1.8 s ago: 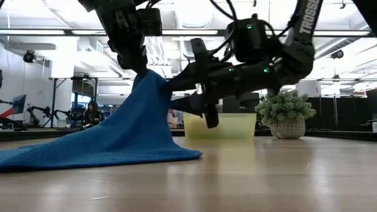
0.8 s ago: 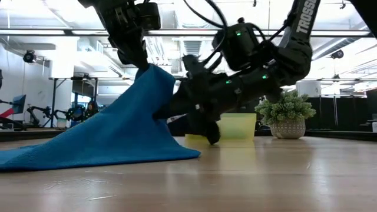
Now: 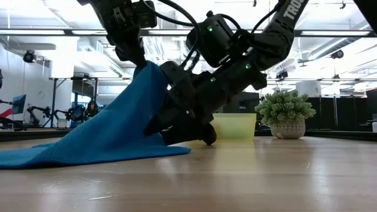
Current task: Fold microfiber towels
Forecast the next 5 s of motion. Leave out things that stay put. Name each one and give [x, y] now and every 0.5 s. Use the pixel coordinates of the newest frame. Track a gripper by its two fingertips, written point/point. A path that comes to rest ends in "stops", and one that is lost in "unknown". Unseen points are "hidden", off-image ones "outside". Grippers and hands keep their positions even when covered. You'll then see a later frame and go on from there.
blue microfiber towel: [106, 133] [110, 134] [112, 134] [145, 136] [178, 138] [195, 140] [201, 143] [204, 145] [198, 144] stops
robot's left gripper: [146, 68]/[146, 68] [138, 72]/[138, 72] [138, 73]/[138, 73] [143, 71]/[143, 71] [146, 100]/[146, 100] [138, 95]/[129, 76] [158, 126]/[149, 116] [155, 152]/[148, 150] [145, 146]/[145, 146] [156, 131]/[154, 130] [157, 134]/[150, 132]
robot's right gripper: [150, 153]/[160, 163] [173, 165]/[187, 176] [197, 179]/[198, 179] [266, 137]/[266, 137] [293, 129]/[293, 129] [292, 124]/[292, 124] [287, 122]/[287, 122] [287, 122]/[287, 122] [290, 125]/[290, 125] stops

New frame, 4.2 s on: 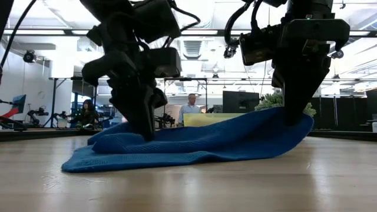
blue microfiber towel: [199, 144] [198, 144] [196, 144] [194, 144] [194, 112] [197, 50] [193, 50] [188, 112] [206, 174] [218, 165] [212, 162]
robot's left gripper: [150, 139]/[150, 139] [157, 132]/[153, 130] [151, 140]/[145, 138] [155, 126]/[155, 126] [146, 80]/[146, 80] [163, 8]/[163, 8] [136, 1]/[136, 1] outside [98, 165]/[98, 165] [136, 146]/[135, 138] [177, 91]/[168, 66]
robot's right gripper: [290, 125]/[290, 125] [289, 126]/[289, 126] [289, 126]/[289, 126] [288, 126]/[288, 126] [274, 78]/[274, 78] [255, 26]/[255, 26] outside outside [320, 101]/[320, 101] [284, 132]/[284, 132] [274, 137]/[274, 137]

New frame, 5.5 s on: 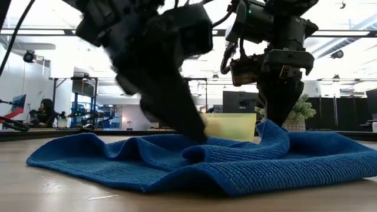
blue microfiber towel: [209, 162] [203, 162] [189, 135] [174, 115] [197, 74] [188, 96] [197, 149] [184, 162] [174, 157] [164, 152] [162, 151]
robot's left gripper: [204, 135]/[202, 123] [195, 163]/[194, 162] [180, 66]/[180, 66] [152, 29]/[152, 29] [130, 4]/[130, 4] outside [115, 100]/[115, 100] [125, 129]/[125, 129] [132, 131]/[132, 131] [117, 128]/[119, 131] [139, 110]/[137, 103]
robot's right gripper: [270, 138]/[270, 138] [271, 139]/[271, 139] [271, 135]/[271, 135] [269, 71]/[269, 71] [290, 13]/[290, 13] outside [288, 78]/[288, 78] [249, 129]/[249, 129] [237, 131]/[237, 131] [230, 89]/[232, 92] [249, 74]/[251, 86]

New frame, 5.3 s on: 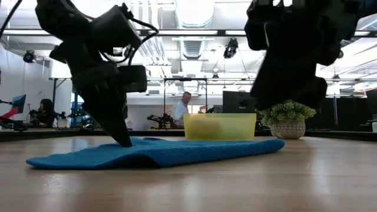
blue microfiber towel: [162, 151] [157, 151] [153, 149] [148, 146] [147, 146] [148, 143] stops
robot's left gripper: [124, 153]/[124, 153] [125, 146]/[125, 146] [127, 147]/[127, 147] [128, 146]/[128, 146] [126, 148]/[126, 148] [128, 147]/[128, 147] [125, 149]/[125, 149] stops
robot's right gripper: [254, 97]/[257, 107] [242, 135]/[244, 139] [229, 152]/[232, 153] [186, 125]/[186, 126] [189, 121]/[189, 121] [174, 147]/[174, 147] [152, 109]/[152, 109] [181, 130]/[182, 131] [176, 132]/[182, 134] [178, 135]/[177, 132] [174, 139]/[172, 135]

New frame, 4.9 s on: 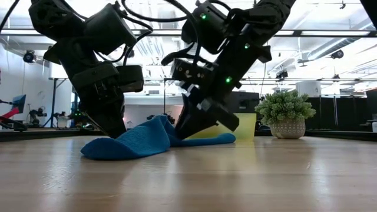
blue microfiber towel: [148, 141] [149, 141] [150, 143] [160, 142] [172, 146] [186, 153] [203, 165] [201, 169] [197, 167] [198, 163] [199, 162]
robot's left gripper: [124, 149]/[124, 149] [124, 149]/[124, 149] [124, 149]/[124, 149] [124, 149]/[124, 149] [125, 149]/[125, 149] [125, 149]/[125, 149] [139, 122]/[139, 122] [114, 119]/[114, 119] [79, 162]/[79, 162] [117, 106]/[117, 106] [149, 146]/[149, 146]
robot's right gripper: [177, 137]/[176, 133] [172, 146]/[171, 143] [184, 129]/[184, 129] [208, 112]/[208, 112] [237, 103]/[237, 103] [342, 108]/[342, 108] outside/[361, 37] [249, 121]/[250, 121] [253, 148]/[253, 148] [251, 108]/[251, 108] [279, 151]/[279, 151]

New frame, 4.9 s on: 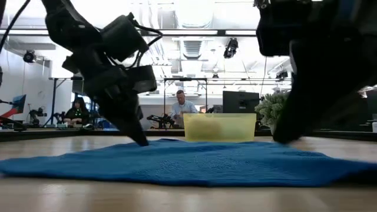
robot's left gripper: [144, 145]/[144, 145] [145, 147]/[145, 147] [140, 98]/[140, 98] [41, 18]/[41, 18] [19, 81]/[10, 80] [58, 117]/[16, 115] [30, 185]/outside outside outside outside [22, 179]/[22, 179]
robot's right gripper: [275, 139]/[275, 139] [311, 166]/[311, 166] [315, 97]/[315, 97] outside outside/[369, 51] outside/[371, 131] outside/[373, 117] outside/[369, 123] outside/[362, 130] outside/[371, 196] outside

